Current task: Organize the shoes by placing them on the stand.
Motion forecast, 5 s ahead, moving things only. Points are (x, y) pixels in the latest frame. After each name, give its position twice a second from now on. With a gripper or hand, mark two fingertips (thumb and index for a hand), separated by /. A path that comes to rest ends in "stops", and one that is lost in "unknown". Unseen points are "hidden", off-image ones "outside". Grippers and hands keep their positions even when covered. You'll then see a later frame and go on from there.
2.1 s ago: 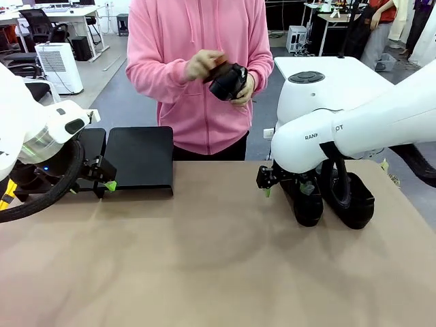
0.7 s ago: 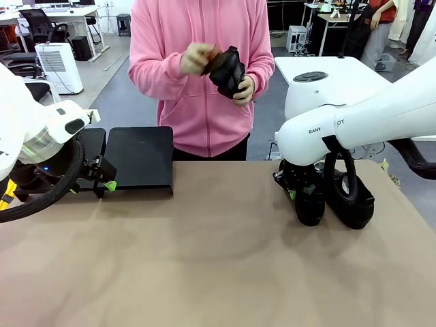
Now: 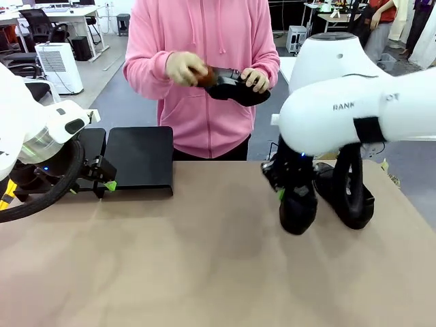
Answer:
black leather shoe: (296, 196) (256, 236) (234, 246) stops
black leather shoe: (236, 87) (235, 89) (238, 95) (236, 97) (234, 99) (232, 104) (233, 107) (236, 105) (240, 101) (241, 87) (246, 79)
brown wooden shoe brush: (202, 76) (208, 85) (216, 87) (220, 88) (224, 89) (232, 91) (233, 94) (228, 94) (220, 99) (219, 82) (227, 77)
hand on the left: (203, 66)/(207, 73) (209, 74)/(215, 82) (218, 77)/(224, 86) (223, 79)/(229, 88) (228, 80)/(234, 90) (238, 82)/(244, 92) (238, 84)/(245, 94) (231, 84)/(237, 93) (224, 88)/(227, 99) (220, 70)/(222, 79) (224, 65)/(227, 71)
hand on the right: (246, 70)/(243, 77) (244, 69)/(239, 78) (242, 67)/(245, 87) (244, 71)/(250, 88) (245, 74)/(254, 89) (244, 77)/(253, 92) (245, 80)/(252, 97) (246, 82)/(256, 98) (246, 81)/(255, 93) (251, 76)/(255, 93) (257, 75)/(252, 97)
robot's left gripper: (112, 187)/(79, 188) (112, 187)/(79, 188) (112, 187)/(79, 188) (112, 187)/(79, 188) (112, 187)/(79, 188) (112, 187)/(79, 188) (113, 188)/(80, 189) (174, 219)/(141, 212) (216, 224)/(181, 217) (228, 237)/(193, 235) (230, 247)/(195, 246)
robot's right gripper: (282, 196)/(281, 196) (241, 240)/(239, 240) (222, 250)/(218, 250) (236, 239)/(212, 236) (251, 232)/(211, 225) (248, 238)/(209, 231) (248, 237)/(209, 230) (313, 214)/(275, 201) (335, 218)/(297, 200) stops

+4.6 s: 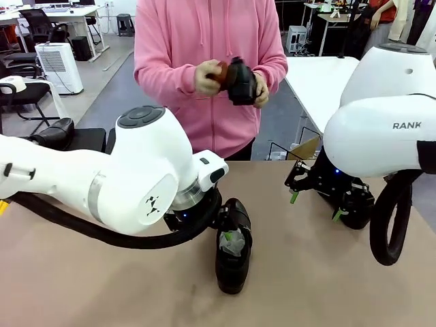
black leather shoe: (234, 246) (234, 246) (232, 246) (232, 246) (224, 225) (159, 180) (92, 150) (68, 143) (71, 142) (75, 143) (78, 146)
black leather shoe: (241, 82) (247, 78) (260, 73) (252, 66) (257, 55) (263, 64) (269, 65) (279, 66) (286, 65) (293, 65) (288, 72)
brown wooden shoe brush: (219, 75) (228, 78) (235, 71) (238, 53) (240, 44) (237, 60) (241, 61) (244, 65) (242, 69) (233, 74) (235, 79)
hand on the left: (219, 63)/(221, 71) (225, 66)/(228, 71) (234, 61)/(241, 61) (238, 44)/(246, 42) (237, 33)/(244, 29) (237, 49)/(244, 50) (242, 49)/(250, 56) (246, 54)/(254, 66) (242, 58)/(249, 70) (231, 62)/(236, 72) (233, 67)/(237, 74)
hand on the right: (253, 74)/(256, 95) (258, 75)/(250, 97) (260, 61)/(250, 93) (261, 67)/(249, 87) (244, 71)/(243, 86) (242, 75)/(243, 90) (247, 71)/(249, 81) (255, 74)/(262, 71) (264, 78)/(279, 76) (277, 78)/(301, 84) (283, 76)/(307, 85)
robot's left gripper: (228, 236)/(194, 235) (230, 248)/(197, 248) (224, 258)/(206, 257) (219, 258)/(218, 258) (215, 249)/(214, 249) (146, 202)/(145, 202) (73, 167)/(72, 167) (47, 164)/(45, 164) (56, 158)/(55, 158) (62, 160)/(60, 160) (64, 162)/(62, 162)

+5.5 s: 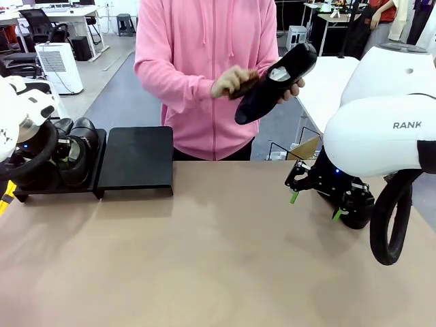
black leather shoe: (275, 84) (275, 80) (270, 76) (271, 75) (279, 66) (282, 65) (283, 69) (280, 80) (280, 83) (282, 83) (284, 83)
brown wooden shoe brush: (243, 84) (249, 73) (253, 57) (249, 62) (245, 72) (249, 72) (248, 72) (241, 77) (237, 87) (235, 91) (234, 95)
hand on the left: (245, 71)/(248, 76) (253, 59)/(259, 62) (251, 42)/(254, 51) (249, 48)/(258, 46) (244, 61)/(252, 67) (248, 62)/(257, 72) (249, 61)/(257, 68) (244, 65)/(251, 65) (241, 75)/(249, 76) (239, 78)/(247, 80) (238, 82)/(245, 83)
hand on the right: (286, 72)/(302, 82) (284, 75)/(299, 85) (271, 73)/(291, 93) (266, 78)/(285, 96) (266, 79)/(287, 83) (269, 77)/(289, 82) (273, 77)/(295, 88) (280, 80)/(303, 98) (285, 78)/(306, 94) (286, 76)/(309, 92) (288, 75)/(312, 90)
robot's left gripper: (65, 161)/(58, 161) (65, 152)/(56, 153) (60, 150)/(50, 150) (65, 148)/(55, 149) (66, 143)/(56, 143) (83, 112)/(72, 110) (144, 161)/(135, 157) (163, 210)/(159, 209) (154, 219)/(150, 220) stops
robot's right gripper: (332, 218)/(294, 200) (332, 218)/(294, 200) (332, 218)/(294, 200) (332, 218)/(294, 200) (332, 218)/(294, 200) (332, 218)/(294, 200) (332, 218)/(294, 200) (336, 215)/(298, 198) (368, 181)/(330, 174) (375, 176)/(339, 176) (391, 182)/(357, 184)

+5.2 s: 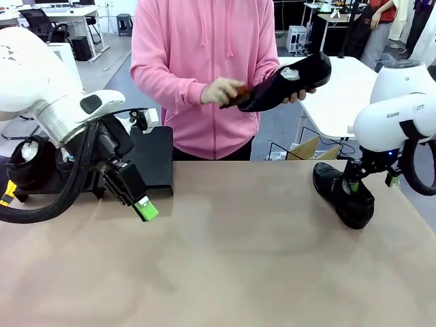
black leather shoe: (344, 195) (344, 195) (345, 195) (348, 193) (346, 184) (305, 194) (239, 220) (220, 233) (214, 243) stops
black leather shoe: (285, 83) (281, 74) (272, 71) (266, 85) (258, 93) hidden hidden hidden (368, 193) (371, 193) (372, 193)
brown wooden shoe brush: (234, 96) (235, 82) (229, 79) (188, 93) (177, 103) (188, 107) (203, 110) (209, 112) (211, 115) (210, 114) (204, 116)
hand on the left: (237, 83)/(245, 84) (236, 71)/(243, 84) (230, 69)/(238, 84) (187, 84)/(193, 100) (176, 96)/(181, 112) (187, 100)/(192, 116) (202, 104)/(206, 120) (207, 106)/(209, 124) (211, 108)/(211, 127) (209, 108)/(210, 126) (202, 110)/(206, 127)
hand on the right: (288, 74)/(313, 89) (274, 80)/(292, 95) (265, 76)/(284, 92) (273, 75)/(270, 99) (265, 74)/(251, 104) (282, 89)/(275, 115) (319, 112)/(319, 130) (344, 137)/(348, 153) (364, 163)/(373, 178) (354, 157)/(364, 172) (258, 151)/(262, 161)
robot's right gripper: (388, 185)/(355, 189) (378, 191)/(350, 195) (365, 196)/(353, 197) (360, 194)/(358, 195) (366, 187)/(364, 186) (321, 193)/(319, 192) (250, 227)/(248, 226) (229, 240)/(227, 240) (228, 245)/(224, 244) (240, 237)/(218, 232) (250, 232)/(215, 222)

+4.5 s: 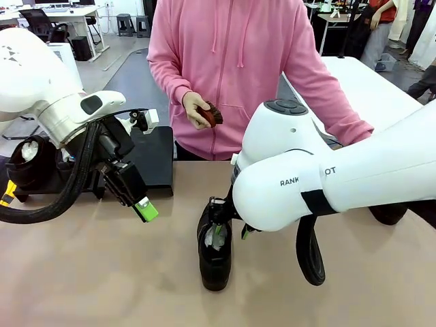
brown wooden shoe brush: (210, 114) (204, 116) (191, 112) (191, 110) hidden hidden hidden hidden (194, 109) (196, 110) (198, 110)
hand on the left: (209, 108)/(210, 126) (202, 110)/(206, 127) (190, 105)/(196, 121) (190, 105)/(197, 121) (190, 104)/(196, 121) (189, 104)/(194, 121) (188, 104)/(194, 121) (188, 104)/(194, 121) (189, 106)/(194, 121) (190, 108)/(195, 122) (191, 110)/(196, 123)
hand on the right: (354, 157)/(364, 172) (258, 151)/(262, 161) (248, 144)/(252, 153) (244, 147)/(248, 153) (247, 150)/(251, 156) (250, 153)/(254, 159) (251, 153)/(256, 160) (253, 154)/(258, 161) stops
robot's left gripper: (153, 217)/(150, 218) (153, 217)/(150, 218) (153, 217)/(150, 218) (154, 218)/(150, 219) (211, 239)/(201, 236) (233, 222)/(221, 222) (241, 231)/(223, 229) (249, 239)/(222, 236) (241, 247)/(216, 242) (246, 248)/(223, 243) (233, 248)/(229, 247)
robot's right gripper: (240, 237)/(218, 232) (250, 232)/(215, 222) (250, 234)/(215, 225) (251, 235)/(216, 225) (305, 222)/(271, 205) (339, 226)/(306, 204) (342, 229)/(309, 207) stops

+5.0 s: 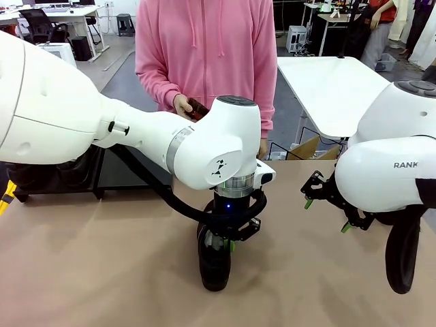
black leather shoe: (215, 244) (215, 231) (176, 193) (131, 160) (120, 153) (113, 151) (102, 143) (105, 140) (112, 142) (116, 144) (118, 146)
brown wooden shoe brush: (198, 110) hidden (200, 108) (199, 105) (197, 104) (197, 107) (197, 108) (200, 109) (203, 110) (204, 113) (205, 115)
hand on the left: (191, 110)/(196, 123) (192, 108)/(200, 123) (194, 105)/(205, 124) (194, 105)/(206, 122) (193, 108)/(205, 121) (192, 110)/(203, 124) (191, 111)/(203, 126) (194, 106)/(203, 127) (196, 106)/(205, 127) stops
robot's left gripper: (233, 248)/(229, 247) (233, 247)/(232, 247) (199, 199)/(197, 198) (141, 164)/(140, 164) (127, 159)/(125, 159) (124, 160)/(122, 160) (112, 147)/(111, 146) (115, 146)/(114, 146) (122, 148)/(120, 148) (125, 150)/(124, 150) (130, 149)/(122, 148)

